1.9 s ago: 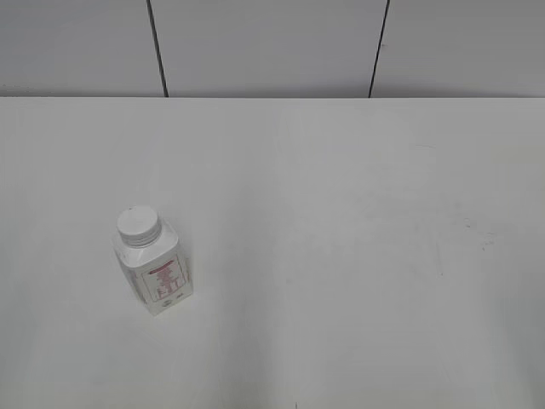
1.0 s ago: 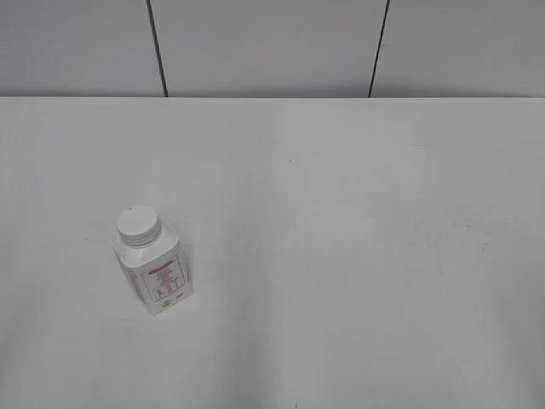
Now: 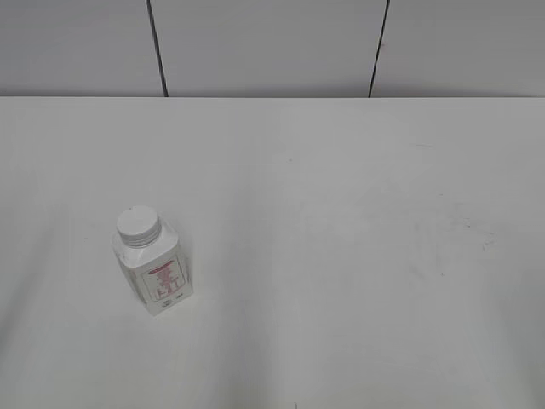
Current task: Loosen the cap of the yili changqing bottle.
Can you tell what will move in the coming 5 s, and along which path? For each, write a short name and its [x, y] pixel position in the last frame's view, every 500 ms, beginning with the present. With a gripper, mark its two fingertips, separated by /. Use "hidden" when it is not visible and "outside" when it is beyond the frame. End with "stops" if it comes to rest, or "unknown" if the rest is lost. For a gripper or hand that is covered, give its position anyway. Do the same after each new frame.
robot's left gripper: outside outside outside outside [80, 184]/[110, 214] [98, 225]/[129, 263] [109, 240]/[139, 273] [122, 256]/[149, 288] [128, 274]/[153, 308] [139, 265]/[166, 297] [145, 271]/[161, 291]

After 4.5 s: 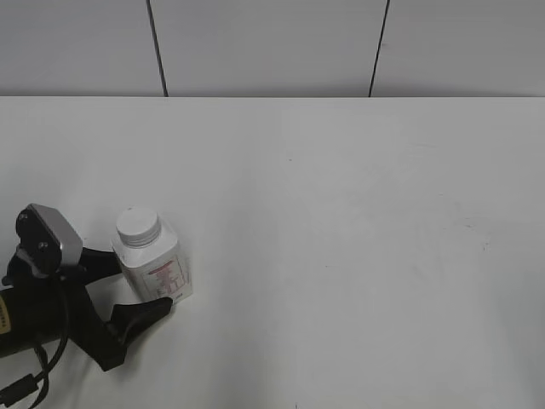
white Yili Changqing bottle: [153, 263] [152, 265] [176, 259] [224, 248] [272, 238] [298, 236] [295, 245] [294, 242] stops
white bottle cap: [138, 223] [137, 226] [159, 219] [214, 208] [268, 196] [299, 196] [298, 210] [296, 207] stops
robot's left gripper: [139, 265]/[165, 297] [145, 271]/[161, 291] [167, 271]/[179, 292] [218, 211]/[225, 232] [278, 211]/[284, 234] [287, 248]/[293, 271] [285, 250]/[290, 274] [284, 243]/[290, 267] stops

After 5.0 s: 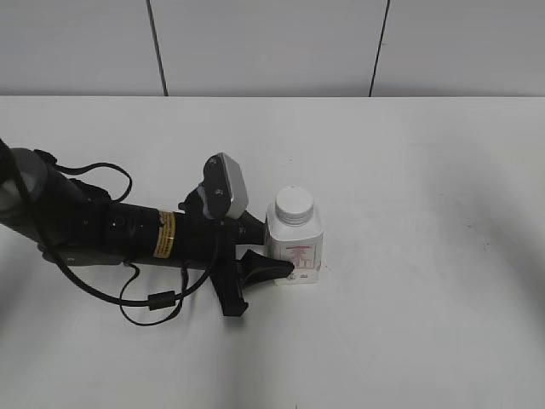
white bottle cap: [295, 204] [295, 204] [295, 204] [295, 204] [295, 204] [295, 203] [295, 203] [295, 203] [295, 201] [287, 166] [297, 123]
robot's right gripper: outside [502, 171]/outside [445, 155]/[490, 155] [327, 169]/[369, 163] [280, 179]/[321, 170] [278, 194]/[318, 185] [275, 209]/[313, 200] [278, 209]/[308, 200] [296, 217]/[290, 191] [288, 184]/[279, 157] [281, 132]/[302, 114]

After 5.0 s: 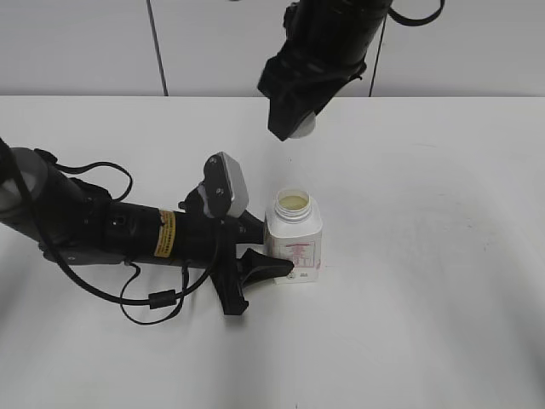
white bottle cap: [297, 123] [317, 114] [433, 118] [491, 150] [460, 176] [442, 194] [437, 204] stops
robot's left gripper: [284, 245]/[290, 268] [284, 245]/[290, 268] [284, 245]/[290, 268] [284, 245]/[290, 268] [284, 245]/[290, 268] [284, 245]/[290, 268] [284, 245]/[290, 268] [277, 233]/[290, 275] [240, 188]/[251, 228] [154, 101]/[181, 139] outside/[49, 95]
robot's right gripper: [281, 132]/[302, 114] [299, 118]/[331, 111] [412, 93]/[444, 90] [471, 155]/[503, 154] [442, 180]/[471, 180] [429, 194]/[456, 194] [420, 196]/[463, 196] [422, 196]/[465, 195] [435, 159]/[481, 162] [467, 100]/[517, 98] [483, 83]/[536, 79]

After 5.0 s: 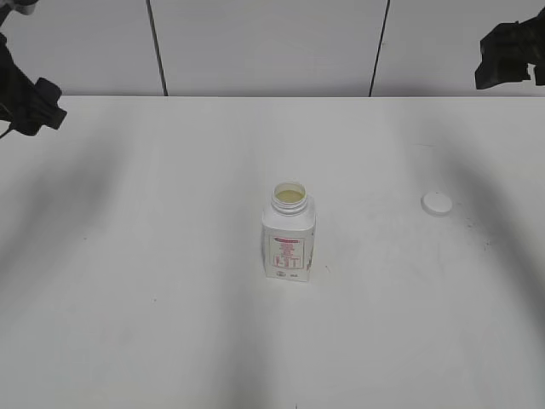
robot's left gripper: outside/[43, 99] outside/[5, 93] outside outside outside outside outside stops
robot's right gripper: [484, 83]/[537, 78] [514, 76]/outside [541, 62]/outside outside outside outside outside outside outside stops

